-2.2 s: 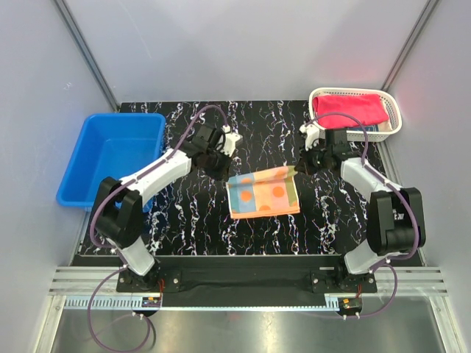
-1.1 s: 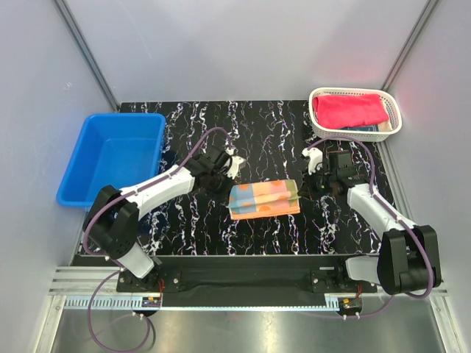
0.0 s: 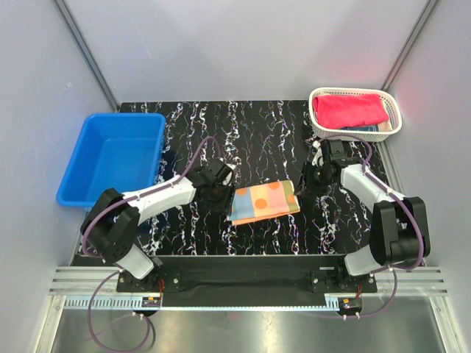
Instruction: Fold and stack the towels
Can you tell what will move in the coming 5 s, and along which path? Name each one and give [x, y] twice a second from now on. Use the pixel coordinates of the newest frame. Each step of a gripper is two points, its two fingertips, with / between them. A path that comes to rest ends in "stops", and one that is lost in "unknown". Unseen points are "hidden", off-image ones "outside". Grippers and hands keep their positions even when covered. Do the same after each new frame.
robot's left gripper: [220, 211]/[230, 214] [218, 215]/[230, 215] [220, 216]/[232, 213] [225, 214]/[231, 212] [230, 214]/[231, 214] [232, 208]/[232, 208] [233, 223]/[233, 223] [227, 212]/[227, 212] [225, 211]/[234, 209] [229, 217]/[237, 216] [228, 217]/[236, 215]
robot's right gripper: [295, 193]/[302, 195] [297, 204]/[304, 208] [296, 208]/[301, 210] [298, 205]/[298, 205] [298, 205]/[298, 205] [300, 197]/[300, 197] [303, 207]/[303, 207] [299, 211]/[299, 211] [295, 200]/[303, 204] [289, 203]/[297, 205] [288, 208]/[289, 208]

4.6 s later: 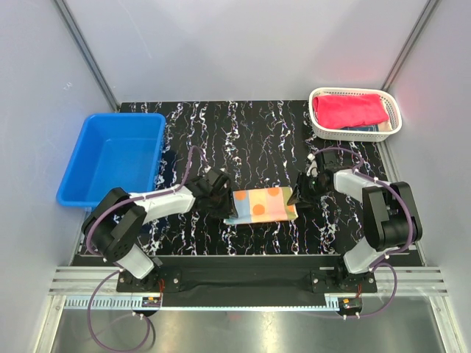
multicoloured towel with orange dots: [261, 205] [259, 207] [263, 192] [276, 144] [315, 123] [350, 110] [359, 115] stops
robot's left gripper: [229, 217]/[237, 215] [225, 217]/[234, 215] [196, 168]/[209, 164] [196, 181]/[210, 179] [200, 179]/[214, 177] [206, 174]/[220, 173] [207, 172]/[221, 171] [206, 167]/[221, 165] [203, 164]/[218, 163] [186, 141]/[211, 141] [168, 154]/[192, 158]
robot's right gripper: [288, 204]/[295, 206] [287, 209]/[287, 209] [289, 181]/[289, 181] [299, 133]/[299, 133] [340, 117]/[340, 117] [376, 98]/[376, 98] [375, 102]/[386, 105] [355, 110]/[361, 112] [344, 120]/[349, 122] [285, 113]/[303, 118] [309, 153]/[330, 156]

